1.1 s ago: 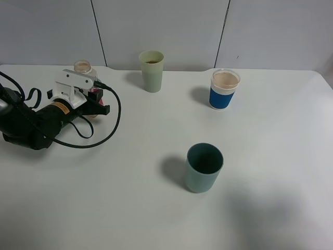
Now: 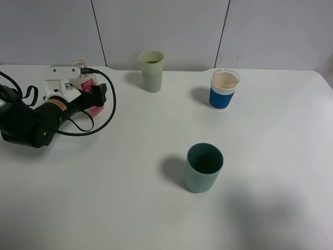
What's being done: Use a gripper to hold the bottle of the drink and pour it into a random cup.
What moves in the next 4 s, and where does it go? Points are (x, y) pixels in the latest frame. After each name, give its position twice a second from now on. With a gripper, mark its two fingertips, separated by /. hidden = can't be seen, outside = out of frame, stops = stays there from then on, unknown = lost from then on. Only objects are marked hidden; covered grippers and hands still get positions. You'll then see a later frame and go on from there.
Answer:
black robot gripper: (105, 89)/(74, 86) (97, 67)/(63, 68) (74, 34)/(36, 39) outside outside outside outside outside outside

